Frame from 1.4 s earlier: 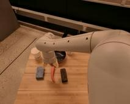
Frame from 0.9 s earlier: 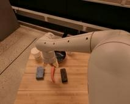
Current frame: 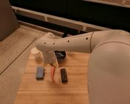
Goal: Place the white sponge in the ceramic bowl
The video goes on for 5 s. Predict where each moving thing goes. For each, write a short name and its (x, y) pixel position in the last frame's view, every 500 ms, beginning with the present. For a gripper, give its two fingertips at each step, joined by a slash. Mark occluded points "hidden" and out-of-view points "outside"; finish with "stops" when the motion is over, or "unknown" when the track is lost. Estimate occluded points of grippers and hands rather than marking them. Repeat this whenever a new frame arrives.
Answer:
grey-white sponge: (40, 73) (40, 73) (40, 73) (40, 73) (40, 73) (40, 73) (40, 73) (40, 73) (42, 71) (45, 66) (48, 62)
robot's right gripper: (46, 69)/(58, 67) (46, 69)/(58, 67) (42, 63)/(55, 61) (34, 63)/(47, 59) (32, 68)/(44, 65) (35, 69)/(46, 66) (34, 70)/(46, 68) (37, 70)/(44, 69) (40, 69)/(41, 69) (43, 62)/(44, 61) (49, 57)/(50, 57)

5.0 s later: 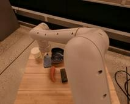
grey-white sponge: (48, 62) (54, 58) (55, 56) (57, 52) (56, 50) (54, 50) (54, 50) (54, 52) (54, 54) (54, 54) (55, 55)
robot's right gripper: (49, 57)/(50, 57) (57, 53)/(58, 53) (56, 53)/(57, 53) (59, 47)/(60, 47) (56, 46)/(57, 46) (55, 47)/(56, 47) (55, 48)/(56, 48) (54, 50)/(55, 50) (52, 51)/(57, 51) (49, 52)/(60, 50) (48, 51)/(61, 50)

